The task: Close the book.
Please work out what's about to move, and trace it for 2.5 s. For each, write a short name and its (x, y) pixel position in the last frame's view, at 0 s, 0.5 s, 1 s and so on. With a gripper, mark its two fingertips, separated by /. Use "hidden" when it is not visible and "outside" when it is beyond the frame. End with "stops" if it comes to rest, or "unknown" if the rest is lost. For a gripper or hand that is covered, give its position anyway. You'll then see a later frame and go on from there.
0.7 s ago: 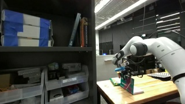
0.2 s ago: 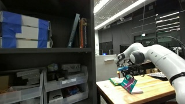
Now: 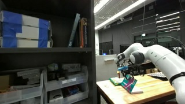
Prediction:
gripper: (134, 78)/(128, 79) (134, 78)/(127, 79) (133, 78)/(127, 79) (132, 74)/(125, 73) stops

